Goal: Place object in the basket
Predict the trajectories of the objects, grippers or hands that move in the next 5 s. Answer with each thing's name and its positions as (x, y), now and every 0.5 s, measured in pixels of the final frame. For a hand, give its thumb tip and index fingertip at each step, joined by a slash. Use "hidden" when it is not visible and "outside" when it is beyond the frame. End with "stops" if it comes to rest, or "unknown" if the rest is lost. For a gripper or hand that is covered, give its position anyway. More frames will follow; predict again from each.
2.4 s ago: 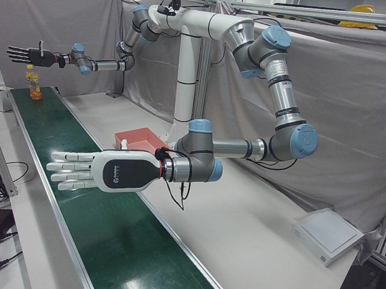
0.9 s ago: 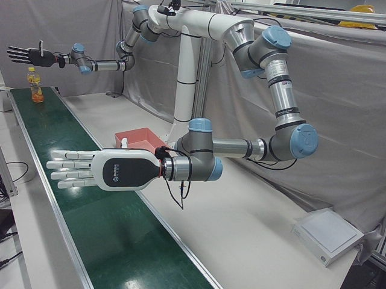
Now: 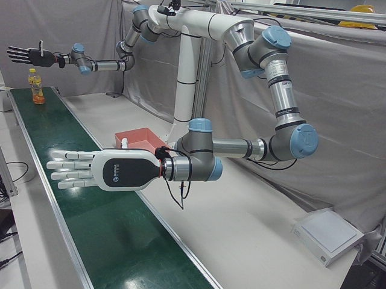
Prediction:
orange drink bottle with yellow cap: (36, 88) (37, 89) (37, 89) (38, 90) (38, 91) (39, 92) (40, 93) (40, 94) (41, 95) stops

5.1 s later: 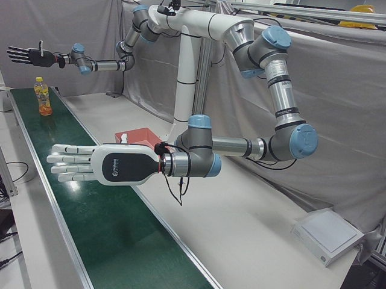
orange drink bottle with yellow cap: (43, 98) (43, 99) (44, 100) (45, 101) (46, 102) (46, 103) (47, 104) (48, 105) (49, 107) (50, 108) (51, 109)
right five-fingered robot hand: (124, 135)/(53, 148) (124, 134)/(53, 148) (124, 134)/(53, 148) (124, 134)/(53, 148) (124, 134)/(53, 148) (124, 135)/(53, 148) (124, 135)/(54, 148) (122, 137)/(53, 152) (120, 139)/(52, 155) stops

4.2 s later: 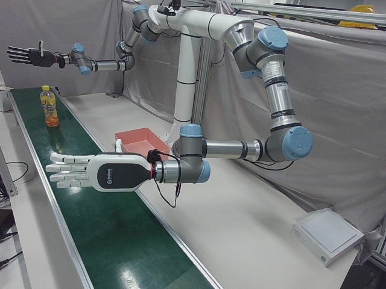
orange drink bottle with yellow cap: (49, 107) (50, 109) (51, 110) (52, 111) (53, 112) (54, 114) (55, 115) (56, 117) (56, 118) (57, 120) (58, 121)

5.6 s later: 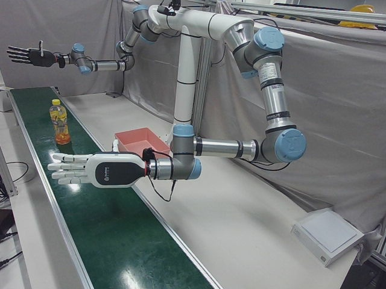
orange drink bottle with yellow cap: (60, 123) (61, 125) (62, 127) (63, 129) (65, 131) (66, 133) (67, 135) (68, 137) (69, 138) (70, 140) (71, 142)
right five-fingered robot hand: (116, 140)/(53, 156) (113, 139)/(52, 153) (110, 137)/(51, 151) (108, 133)/(49, 146) (105, 128)/(47, 139) (101, 126)/(44, 137) (97, 128)/(40, 139) (94, 129)/(37, 140) (92, 129)/(37, 138) (90, 128)/(37, 136) (89, 128)/(36, 134)

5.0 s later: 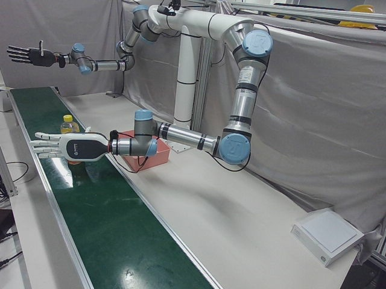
orange drink bottle with yellow cap: (71, 141) (75, 143) (78, 145) (86, 137) (95, 126) (105, 116) (117, 113) (125, 113) (132, 114) (136, 118) (133, 130)
right five-fingered robot hand: (89, 128)/(36, 134) (88, 128)/(50, 131) (87, 128)/(65, 128) (93, 121)/(75, 119) (101, 110)/(85, 109) (110, 100)/(94, 99) (122, 99)/(108, 97) (131, 99)/(115, 97) (138, 99)/(120, 96) (145, 99)/(122, 95) (149, 97)/(119, 94)

